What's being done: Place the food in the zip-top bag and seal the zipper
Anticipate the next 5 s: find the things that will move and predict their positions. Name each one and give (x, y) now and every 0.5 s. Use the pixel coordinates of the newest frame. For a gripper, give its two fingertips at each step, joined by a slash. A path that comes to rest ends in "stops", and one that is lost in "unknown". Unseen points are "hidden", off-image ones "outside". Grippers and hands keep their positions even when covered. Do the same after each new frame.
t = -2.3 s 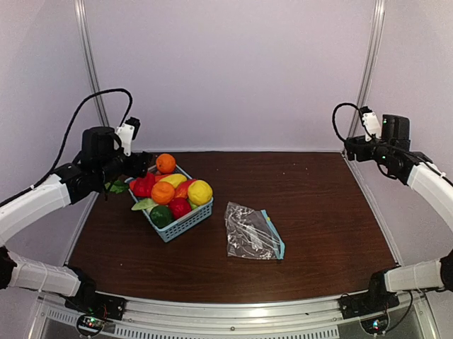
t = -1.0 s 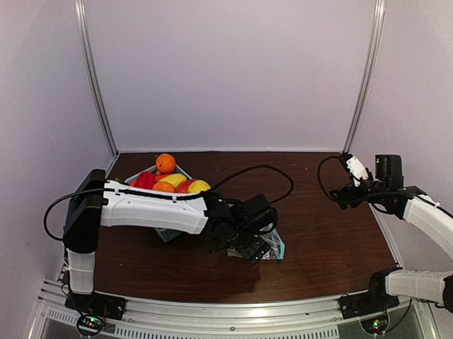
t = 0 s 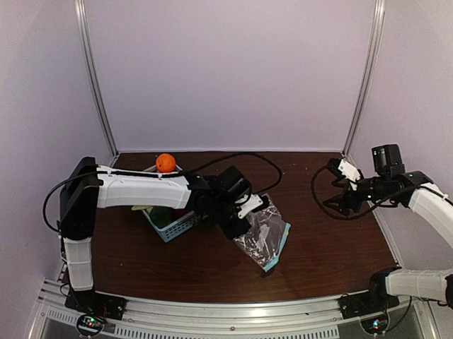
clear zip-top bag with blue zipper: (263, 234) (284, 204) (281, 216) (281, 220) (277, 217) (274, 215) (272, 214) (271, 214) (272, 213) (266, 228) (264, 225)
robot's left gripper: (245, 231)/(245, 231) (265, 203)/(265, 203) (261, 215)/(261, 215) (262, 214)/(262, 214) (258, 213)/(258, 213) (257, 212)/(257, 212) (255, 209)/(255, 209) (249, 213)/(249, 213) (237, 205)/(239, 211) (243, 188)/(243, 212) (252, 201)/(249, 218)
robot's right gripper: (324, 203)/(332, 184) (310, 224)/(308, 211) (305, 235)/(301, 219) (300, 243)/(295, 229) (296, 246)/(291, 234) (289, 237)/(288, 233) (282, 236)/(282, 235) (286, 211)/(286, 211) (292, 197)/(292, 197) (288, 207)/(288, 207) (286, 207)/(286, 207)

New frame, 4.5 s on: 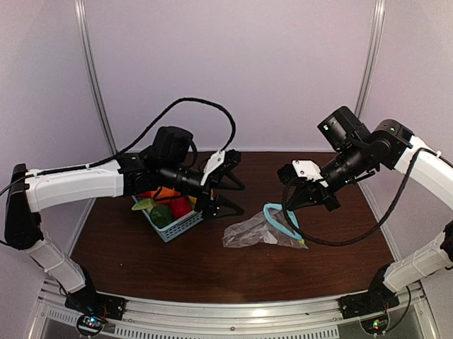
clear zip-top bag with blue zipper: (265, 229) (264, 225) (261, 220) (261, 211) (268, 203) (274, 198) (275, 194) (267, 209) (257, 213) (256, 211) (259, 213)
robot's left gripper: (243, 188)/(243, 212) (252, 201)/(249, 218) (256, 213)/(255, 216) (260, 194)/(260, 194) (263, 187)/(263, 187) (269, 176)/(269, 176) (269, 178)/(269, 178) (253, 201)/(253, 201) (243, 201)/(243, 201) (245, 197)/(245, 197) (250, 198)/(250, 198)
robot's right gripper: (288, 207)/(288, 207) (286, 207)/(286, 207) (282, 199)/(282, 199) (280, 172)/(282, 164) (275, 172)/(277, 161) (276, 165)/(279, 155) (280, 156)/(280, 156) (272, 197)/(272, 197) (267, 206)/(268, 206) (274, 186)/(276, 177) (260, 192)/(262, 179)

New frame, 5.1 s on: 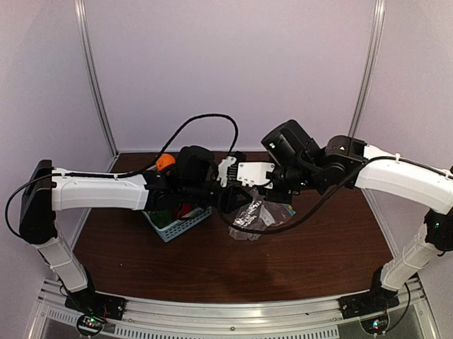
clear zip-top bag with blue zipper: (260, 214) (263, 216) (261, 218) (260, 218) (260, 220) (260, 220) (263, 216) (265, 210) (265, 213) (267, 213) (249, 206)
robot's left gripper: (251, 199)/(251, 199) (253, 199)/(253, 199) (253, 201)/(253, 201) (252, 202)/(252, 202) (251, 203)/(251, 203) (251, 202)/(251, 202) (252, 204)/(252, 204) (257, 199)/(257, 199) (264, 201)/(264, 201) (264, 198)/(264, 198) (247, 193)/(247, 193)
robot's right gripper: (259, 188)/(260, 177) (263, 191)/(263, 179) (263, 187)/(263, 179) (261, 186)/(261, 178) (258, 188)/(259, 180) (257, 185)/(257, 185) (268, 173)/(268, 173) (276, 188)/(278, 177) (270, 187)/(271, 178) (271, 181)/(271, 181) (266, 198)/(266, 198)

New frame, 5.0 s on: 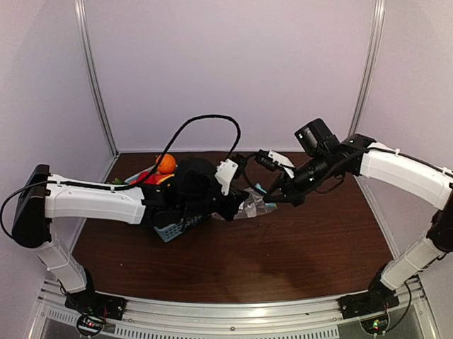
clear zip-top bag with blue zipper: (248, 206) (248, 208) (253, 213) (257, 218) (256, 220) (259, 220) (264, 224) (254, 209) (260, 225) (252, 239) (249, 236)
robot's left gripper: (246, 194)/(246, 194) (241, 195)/(241, 195) (250, 204)/(250, 204) (256, 210)/(256, 210) (257, 211)/(257, 211) (258, 211)/(258, 211) (260, 210)/(260, 210) (249, 202)/(249, 202) (245, 214)/(245, 214) (246, 236)/(246, 236) (250, 238)/(250, 238)
robot's right gripper: (265, 200)/(265, 200) (270, 192)/(273, 187) (264, 193)/(267, 182) (266, 194)/(267, 184) (269, 199)/(270, 191) (272, 205)/(272, 195) (271, 192)/(271, 192) (265, 213)/(264, 212) (283, 209)/(280, 200) (275, 240)/(270, 232) (267, 244)/(262, 236)

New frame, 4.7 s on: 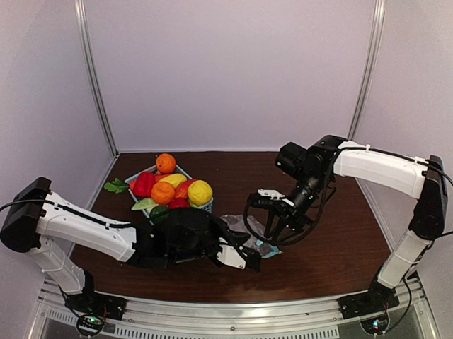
clear zip-top bag with blue zipper: (249, 236) (248, 235) (247, 235) (249, 237) (248, 236) (247, 235) (248, 234) (255, 231) (263, 221) (263, 219) (263, 226)
robot's left gripper: (248, 235)/(248, 235) (249, 235)/(249, 235) (248, 234)/(248, 234) (249, 235)/(249, 235) (249, 235)/(249, 235) (249, 236)/(249, 236) (249, 232)/(249, 232) (248, 226)/(248, 226) (247, 201)/(247, 201) (245, 206)/(245, 206) (248, 211)/(248, 211)
robot's right gripper: (272, 245)/(267, 237) (267, 253)/(262, 247) (268, 255)/(265, 251) (272, 234)/(267, 226) (268, 245)/(264, 238) (265, 246)/(262, 241) (265, 248)/(263, 245) (263, 224)/(263, 224) (260, 184)/(260, 184) (284, 170)/(288, 160) (285, 225)/(282, 211)

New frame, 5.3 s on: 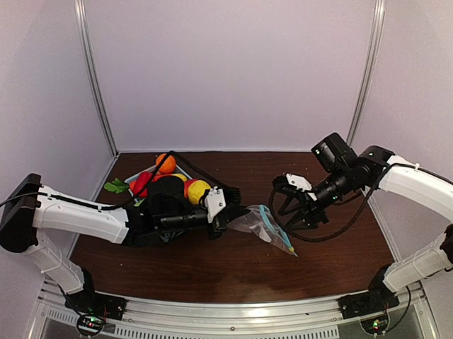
clear zip-top bag with blue zipper: (264, 226) (262, 221) (257, 210) (272, 191) (294, 168) (285, 184) (281, 189) (280, 190) (283, 180) (287, 177) (292, 190)
dark green avocado: hidden hidden hidden hidden (161, 216) (161, 216) (162, 215) (163, 214) (217, 191) (261, 176) (275, 181)
robot's left gripper: (249, 210)/(249, 210) (249, 208)/(249, 208) (246, 199)/(246, 199) (236, 183)/(243, 192) (200, 148)/(223, 156) (155, 196)/(180, 202) (150, 211)/(173, 215) (153, 210)/(170, 214) (201, 183)/(214, 181) (256, 179)/(266, 175) (270, 186)/(279, 181)
robot's right gripper: (284, 229)/(280, 214) (280, 223)/(279, 211) (278, 216)/(279, 209) (284, 200)/(284, 200) (319, 168)/(319, 168) (307, 183)/(307, 183) (297, 192)/(297, 192) (297, 192)/(297, 192) (300, 176)/(300, 176) (317, 164)/(317, 164) (290, 200)/(290, 200)

